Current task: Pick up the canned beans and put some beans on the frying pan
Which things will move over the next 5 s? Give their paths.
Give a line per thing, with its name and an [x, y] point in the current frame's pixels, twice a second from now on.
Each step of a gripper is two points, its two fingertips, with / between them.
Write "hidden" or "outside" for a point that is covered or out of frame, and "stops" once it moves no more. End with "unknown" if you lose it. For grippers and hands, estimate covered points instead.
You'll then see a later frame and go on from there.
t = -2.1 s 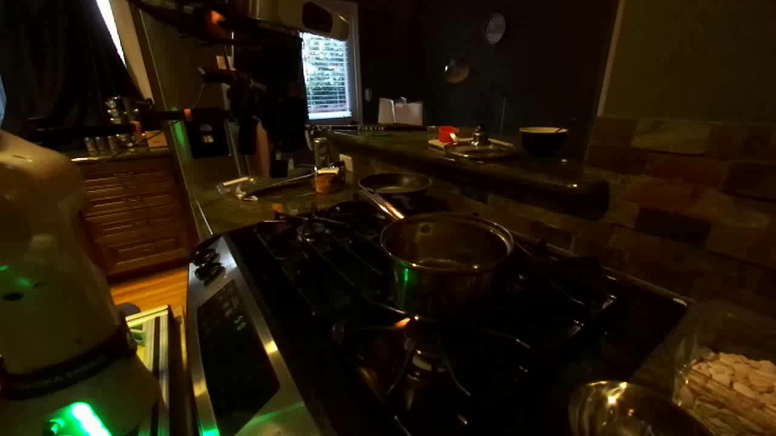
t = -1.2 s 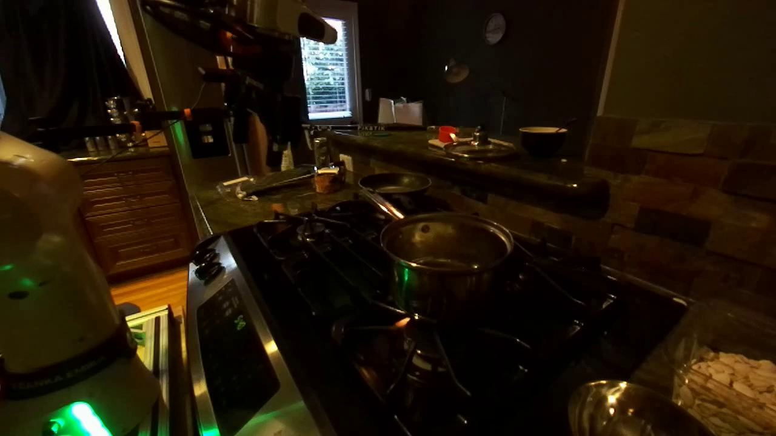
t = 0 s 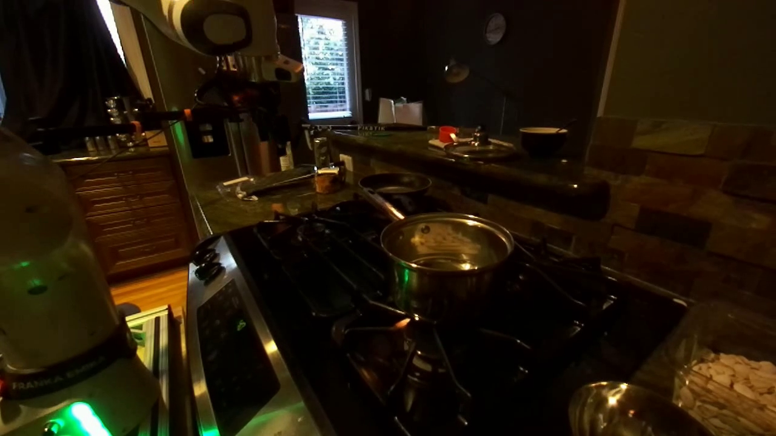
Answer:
gripper: [282, 155]/[265, 141] [292, 165]/[278, 151] [293, 162]/[279, 149] [296, 162]/[284, 154] [311, 169]/[304, 161] [317, 173]/[311, 164] [320, 177]/[315, 168] [333, 178]/[330, 171] [335, 181]/[332, 175] stops

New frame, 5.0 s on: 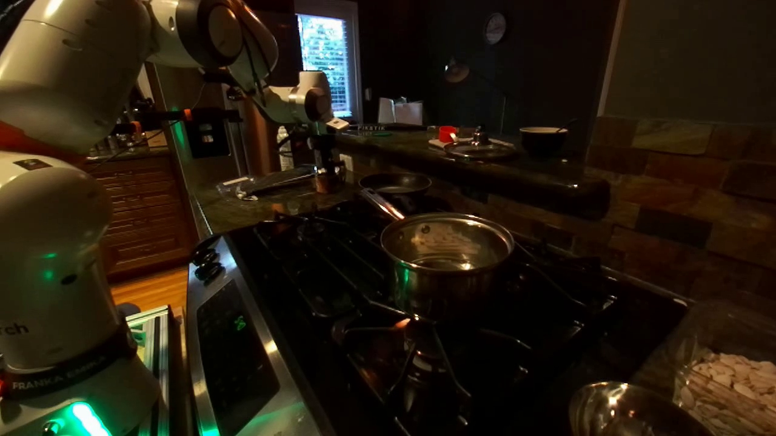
open can of beans: [329, 180] [335, 182] [342, 184] [350, 186] stops
gripper: [333, 183]/[331, 178] [339, 182]/[337, 178] [349, 184]/[347, 180] [355, 186]/[354, 182] [359, 186]/[359, 182] [340, 164]/[332, 155] [333, 164]/[314, 158] [342, 161]/[319, 158] stops

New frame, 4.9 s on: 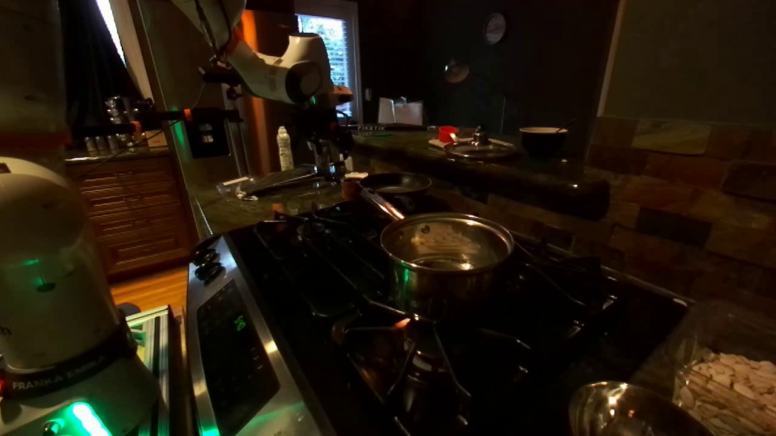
open can of beans: [355, 187] [355, 187] [355, 187] [355, 187] [355, 187] [355, 187] [355, 187] [355, 187] [355, 187] [354, 186] [350, 171]
gripper: [346, 158]/[321, 153] [343, 176]/[317, 174] [348, 181]/[322, 183] [347, 188]/[321, 189] [348, 185]/[323, 186] [356, 183]/[332, 184] [357, 185]/[335, 185] [362, 184]/[340, 184] [362, 184]/[342, 183] [363, 184]/[343, 183] [361, 168]/[341, 169]

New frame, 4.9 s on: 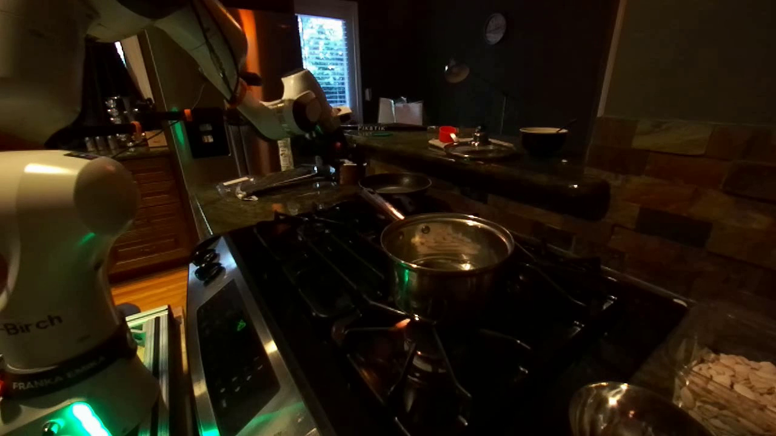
open can of beans: [350, 173] [348, 157] [363, 152] [370, 155] [365, 155] [362, 154] [363, 153] [364, 152] [366, 151] [369, 151] [374, 151]
gripper: [362, 170]/[342, 172] [358, 156]/[338, 157] [375, 150]/[356, 149] [384, 157]/[366, 152] [374, 158]/[360, 148] [374, 158]/[361, 146] [376, 161]/[364, 148] [376, 160]/[366, 146] [372, 159]/[364, 144] [377, 162]/[373, 144] [381, 163]/[381, 144]

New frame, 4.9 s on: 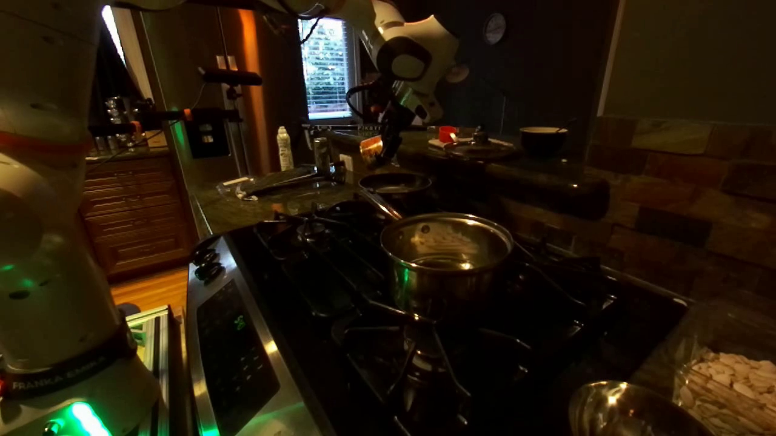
open can of beans: [375, 150] [373, 151] [359, 145] [365, 148] [370, 154] [379, 146] [360, 141] [331, 127] [322, 125] [306, 139] [312, 155]
gripper: [380, 162]/[379, 143] [379, 164]/[378, 144] [363, 157]/[364, 137] [370, 160]/[370, 141] [379, 163]/[370, 147] [393, 153]/[378, 140] [379, 148]/[356, 138] [347, 129]/[321, 118] [340, 127]/[314, 116] [319, 142]/[293, 133] [327, 152]/[302, 148]

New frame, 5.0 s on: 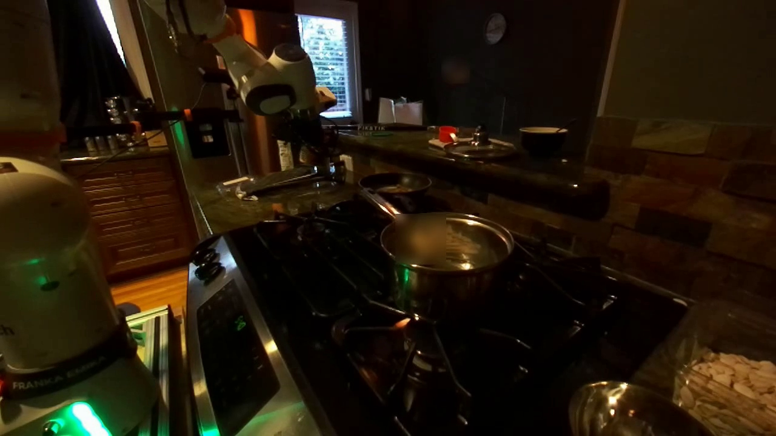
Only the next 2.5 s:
open can of beans: [312, 155] [321, 172] [325, 181] stops
gripper: [327, 152]/[302, 148] [332, 167]/[309, 166] [333, 178]/[310, 179] [337, 176]/[314, 178] [343, 165]/[319, 163] [337, 150]/[312, 145]

